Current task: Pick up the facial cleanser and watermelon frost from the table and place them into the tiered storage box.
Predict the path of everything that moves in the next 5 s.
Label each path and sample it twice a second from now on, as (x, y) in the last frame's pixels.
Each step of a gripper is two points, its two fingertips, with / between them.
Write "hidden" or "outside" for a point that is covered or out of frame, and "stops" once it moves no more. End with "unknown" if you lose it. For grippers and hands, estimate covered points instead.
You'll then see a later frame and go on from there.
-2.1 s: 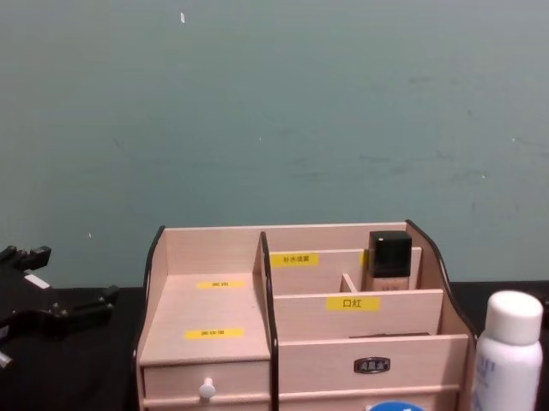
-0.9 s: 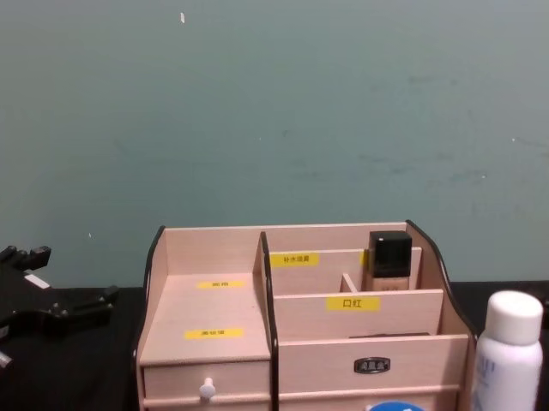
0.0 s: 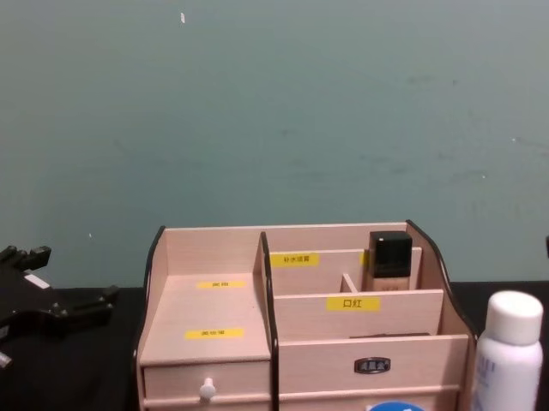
white spray bottle: (504, 390) (504, 390) (504, 390) (504, 390) (504, 390) (504, 390) (504, 390) (506, 390) (506, 390) (517, 362) (500, 260)
robot's right gripper: outside outside (545, 353)/outside (528, 388)/outside (502, 384)/outside (481, 377)/(532, 332) (476, 376)/(527, 331) (484, 367)/(518, 337) (486, 365)/(517, 338) (498, 334)/(529, 306) (478, 238)/(509, 209)

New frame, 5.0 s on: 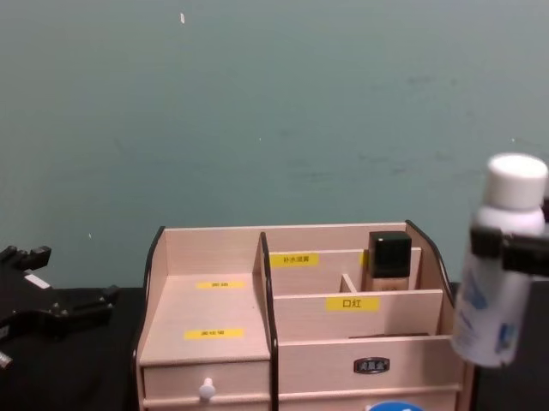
white spray bottle: (500, 260) (409, 218) (349, 207) (336, 200) (326, 200) (320, 207) (315, 216) (312, 229) (312, 249) (311, 262) (309, 264)
robot's right gripper: (478, 238)/(509, 209) (386, 191)/(418, 166) (320, 188)/(353, 165) (316, 178)/(348, 158) (305, 181)/(337, 161) (295, 186)/(327, 167) (293, 193)/(325, 174) (292, 207)/(323, 188) (292, 226)/(322, 207) (292, 243)/(321, 224) (288, 243)/(326, 219)

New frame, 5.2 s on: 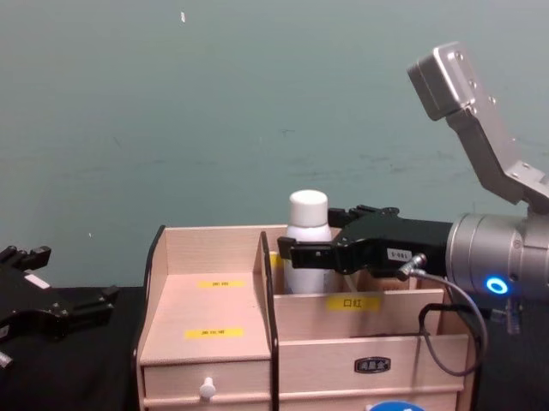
robot's right gripper: (285, 246)/(331, 217) (291, 245)/(339, 210) (327, 244)/(376, 203) (372, 313)/(424, 262) (410, 409)/(463, 348) outside/(468, 385) outside/(457, 402) outside/(439, 403) outside/(424, 401) outside/(422, 403) outside/(420, 407)

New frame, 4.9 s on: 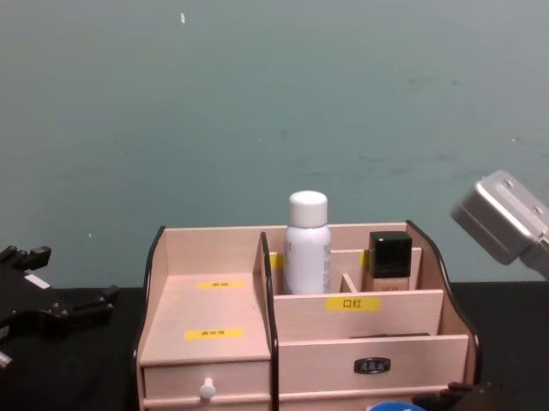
cream jar with blue lid: (394, 409) (394, 409) (393, 409) (392, 409) (365, 385) (319, 340) (273, 296) (231, 277) (207, 274) (201, 277) (206, 287)
robot's right gripper: outside/(421, 408) outside/(419, 408) outside outside outside/(411, 380) (317, 342)/(357, 303) (249, 289)/(292, 255) (208, 263)/(253, 234) (180, 266)/(225, 239) (176, 267)/(221, 242) (182, 277)/(226, 252)

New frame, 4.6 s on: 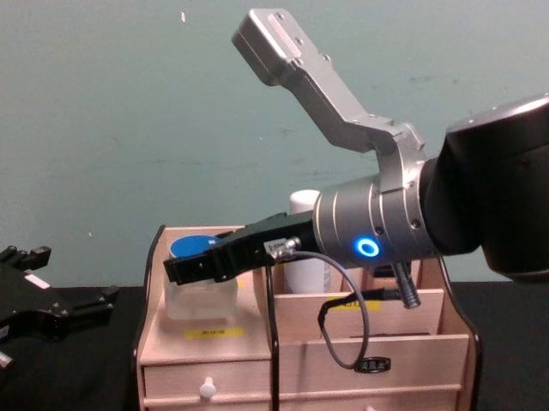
cream jar with blue lid: (200, 278) (208, 289) (208, 292) stops
robot's right gripper: (176, 268)/(221, 244) (184, 279)/(228, 255) (183, 283)/(230, 256) (178, 267)/(238, 231) (216, 201)/(281, 163) (359, 147)/(431, 114) (479, 164)/outside (503, 242)/outside (502, 260)/outside stops

